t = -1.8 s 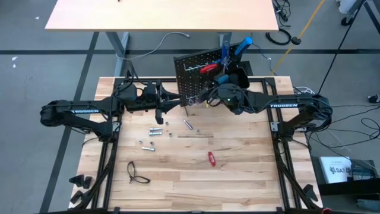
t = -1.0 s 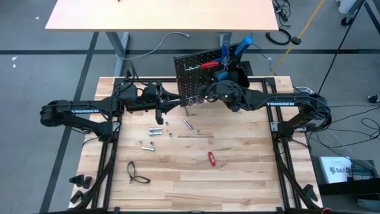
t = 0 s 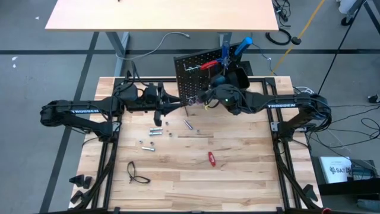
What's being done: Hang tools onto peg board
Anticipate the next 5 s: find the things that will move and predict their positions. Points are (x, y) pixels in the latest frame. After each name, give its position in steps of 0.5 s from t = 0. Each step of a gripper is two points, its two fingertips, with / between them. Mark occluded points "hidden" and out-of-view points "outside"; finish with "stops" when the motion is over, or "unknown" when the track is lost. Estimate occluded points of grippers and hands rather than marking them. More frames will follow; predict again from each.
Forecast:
red T-handle hex key: (210, 159) (210, 159) (210, 159) (210, 159) (210, 159) (210, 159) (210, 159) (209, 162) (203, 134) (191, 106) (192, 105)
robot's left gripper: (182, 100)/(182, 105) (182, 104)/(182, 109) (184, 115)/(184, 120) (187, 134)/(186, 139) (199, 152)/(198, 157) (205, 156)/(205, 161) (205, 158)/(206, 162) (206, 165)/(206, 165) (213, 141)/(213, 141) (186, 114)/(186, 114) (192, 107)/(192, 107)
robot's right gripper: (202, 79)/(211, 74) (203, 90)/(213, 82) (205, 128)/(212, 121) (209, 143)/(216, 137) (226, 156)/(234, 149) (242, 177)/(247, 166) (250, 184)/(254, 173) (244, 176)/(250, 166) (223, 156)/(229, 148) (201, 131)/(207, 121) (189, 122)/(193, 111)

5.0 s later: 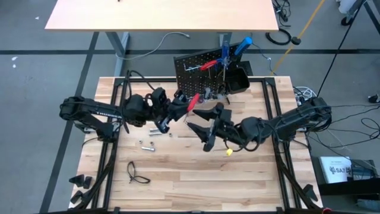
red T-handle hex key: (192, 105) (195, 105) (195, 105) (196, 104) (208, 92) (217, 81) (212, 73) (209, 69) stops
robot's left gripper: (192, 107)/(192, 107) (195, 107)/(195, 107) (195, 107)/(195, 107) (196, 107)/(196, 107) (198, 106)/(197, 109) (184, 99)/(184, 103) stops
robot's right gripper: (189, 122)/(193, 111) (186, 124)/(189, 112) (188, 116)/(190, 108) (188, 112)/(189, 108) (193, 107)/(193, 107) (211, 87)/(211, 87) (206, 79)/(206, 79) (205, 75)/(205, 75) stops

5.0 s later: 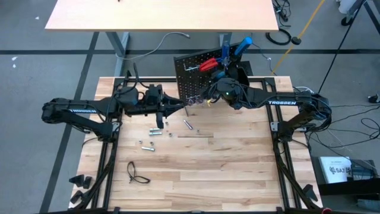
robot's left gripper: (183, 101)/(184, 105) (183, 101)/(184, 106) (183, 102)/(184, 106) (183, 102)/(184, 106) (183, 102)/(184, 106) (183, 105)/(184, 109) (183, 106)/(184, 110) (183, 109)/(183, 114) (173, 123)/(173, 128) (167, 132)/(166, 137) (159, 141)/(160, 144)
robot's right gripper: (207, 73)/(207, 73) (206, 74)/(206, 74) (206, 77)/(206, 77) (205, 74)/(205, 74) (202, 76)/(202, 76) (204, 74)/(204, 74) (202, 76)/(206, 74) (202, 85)/(210, 79) (198, 114)/(204, 106) (201, 131)/(207, 123) (200, 142)/(205, 134)

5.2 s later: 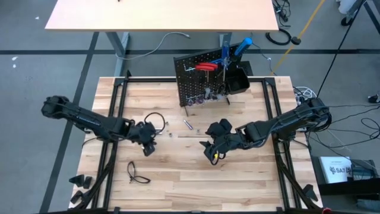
silver bolt: (148, 149) hidden hidden hidden hidden (144, 153) (140, 155) (137, 156) stops
small silver nut: hidden hidden hidden hidden hidden (175, 132) (173, 119) (176, 113) (182, 115) (189, 117) hidden
robot's left gripper: (154, 140)/(156, 144) (152, 139)/(154, 142) (150, 138)/(155, 146) (150, 139)/(155, 146) (153, 142)/(154, 143) (168, 142)/(169, 144) (174, 111)/(173, 112) (179, 111)/(178, 111) (189, 115)/(188, 115) (193, 116)/(192, 116) (194, 116)/(192, 116)
robot's right gripper: (200, 142)/(205, 133) (199, 138)/(204, 130) (199, 138)/(204, 129) (199, 138)/(204, 129) (200, 137)/(205, 129) (198, 133)/(202, 124) (184, 131)/(186, 118) (181, 123)/(184, 110) (181, 122)/(185, 110) (184, 118)/(186, 112) (185, 117)/(186, 114)

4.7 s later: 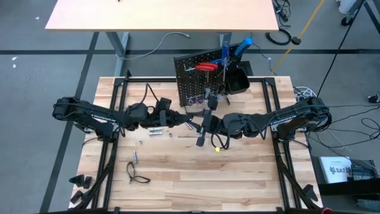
robot's left gripper: (193, 116)/(192, 116) (194, 117)/(192, 116) (186, 115)/(187, 117) (184, 115)/(186, 118) (184, 120)/(185, 124) (183, 124)/(184, 130) (165, 134)/(168, 142) (168, 131)/(171, 140) (170, 133)/(172, 142) (172, 134)/(174, 139) (177, 137)/(177, 139)
robot's right gripper: (184, 118)/(186, 113) (187, 116)/(188, 114) (217, 102)/(219, 100) (231, 84)/(233, 83) (231, 81)/(236, 78) (228, 83)/(236, 79) (219, 102)/(224, 96) (207, 118)/(211, 110) (197, 131)/(201, 123) stops

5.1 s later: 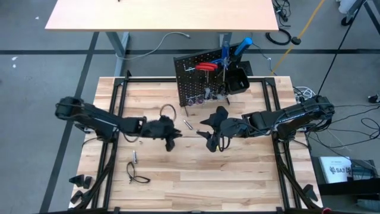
small silver nut: hidden (182, 117) (180, 111) (182, 108) (188, 108) (190, 106) (205, 99) (237, 83) hidden hidden hidden
robot's left gripper: (181, 134)/(181, 136) (184, 114)/(183, 115) (182, 108)/(181, 109) (185, 105)/(184, 105) (190, 107)/(189, 107) (191, 108)/(190, 108) (183, 98)/(181, 100) (172, 107)/(173, 110) (171, 109)/(173, 113) (171, 118)/(172, 122) (155, 129)/(158, 134)
robot's right gripper: (197, 132)/(200, 123) (188, 128)/(189, 117) (182, 119)/(186, 108) (181, 116)/(185, 105) (182, 111)/(185, 104) (183, 111)/(184, 109) (204, 98)/(205, 96) (236, 84)/(237, 83) (234, 79)/(235, 78) (231, 80)/(240, 74) (220, 101)/(226, 93)

